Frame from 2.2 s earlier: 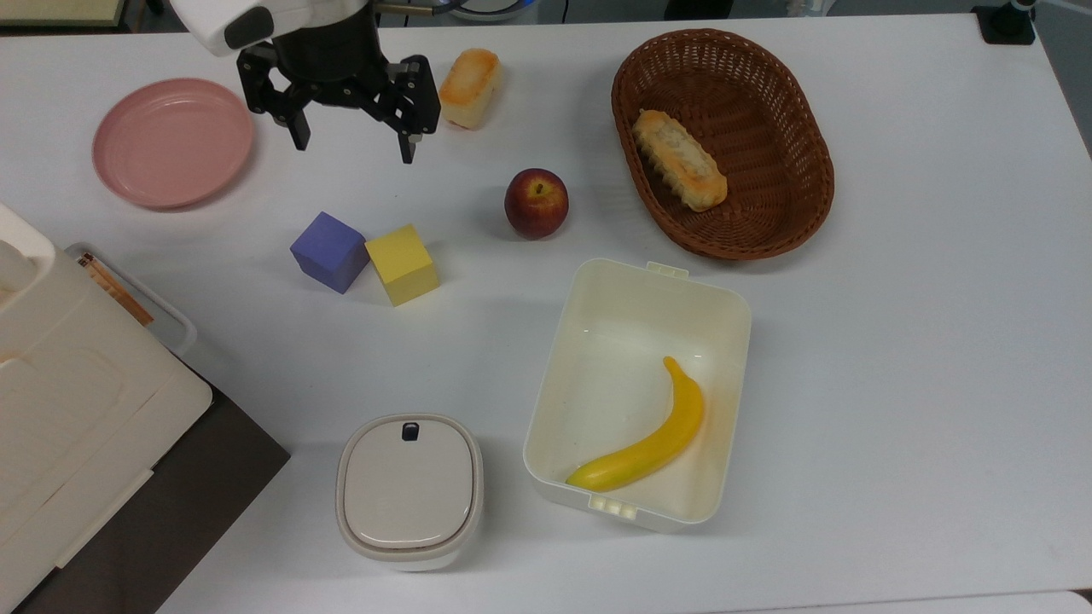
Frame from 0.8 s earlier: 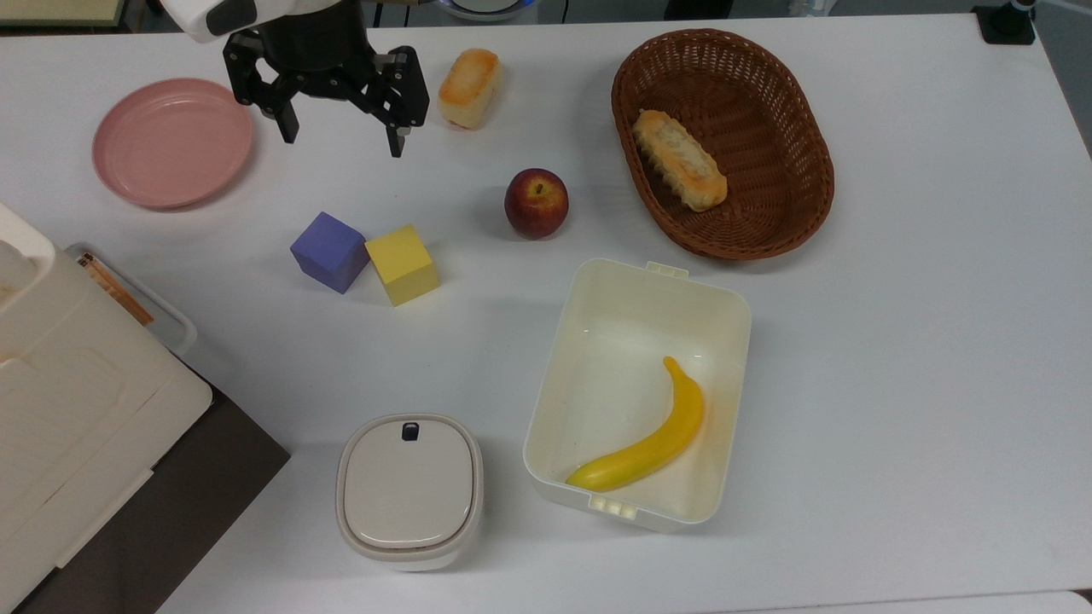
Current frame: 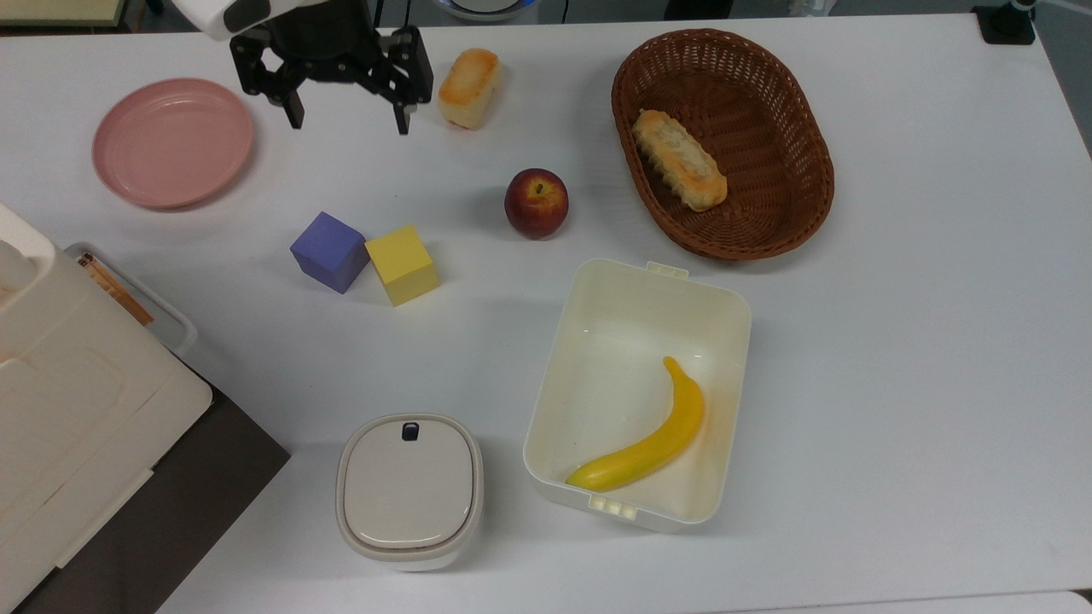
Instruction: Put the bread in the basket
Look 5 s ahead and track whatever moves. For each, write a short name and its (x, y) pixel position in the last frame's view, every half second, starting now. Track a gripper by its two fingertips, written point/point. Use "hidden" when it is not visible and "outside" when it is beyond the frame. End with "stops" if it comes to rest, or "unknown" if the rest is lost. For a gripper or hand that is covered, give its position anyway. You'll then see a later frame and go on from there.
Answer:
gripper: (302, 119)/(399, 124) (329, 87)/(422, 82) (353, 58)/(440, 47) (374, 45)/(452, 31) (393, 65)/(465, 47) (424, 99)/(489, 79) (433, 104)/(494, 85) (455, 97)/(478, 89) (464, 93)/(465, 93) (441, 101)/(461, 96) (378, 100)/(458, 94)

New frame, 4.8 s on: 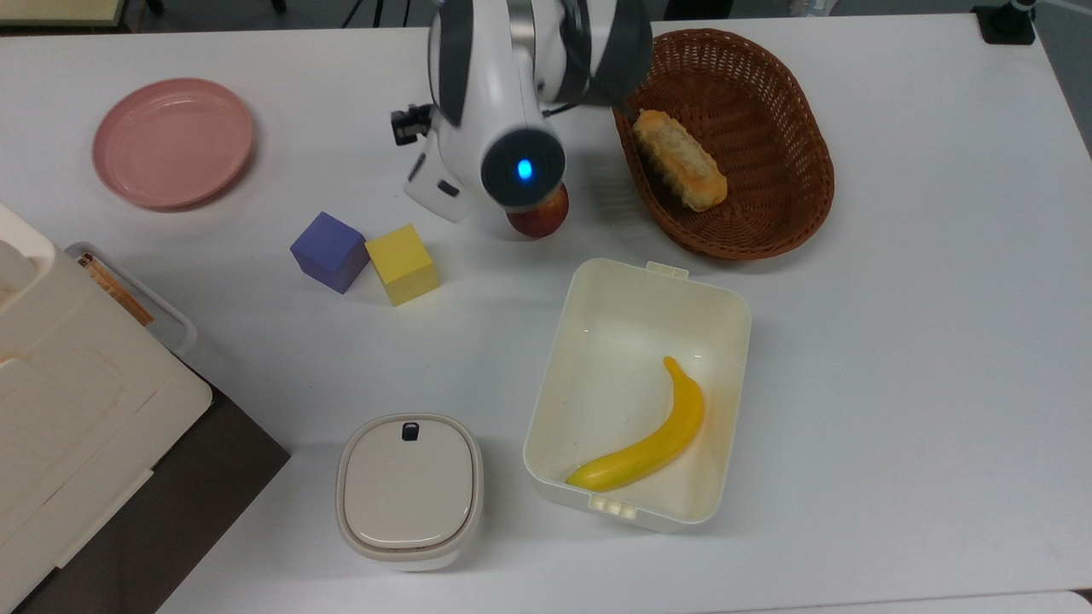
small golden bread loaf: hidden (474, 84) (474, 84) (474, 84) (474, 84) (474, 84) (474, 84) hidden hidden (498, 102) (581, 96)
gripper: (415, 112)/(467, 102) (343, 76)/(432, 80) (345, 23)/(433, 28) (368, 26)/(449, 28) (397, 50)/(471, 48) (420, 72)/(490, 67) (432, 87)/(499, 79) (436, 97)/(500, 88) (458, 103)/(478, 101) (463, 109)/(472, 108) (558, 101)/(568, 100)

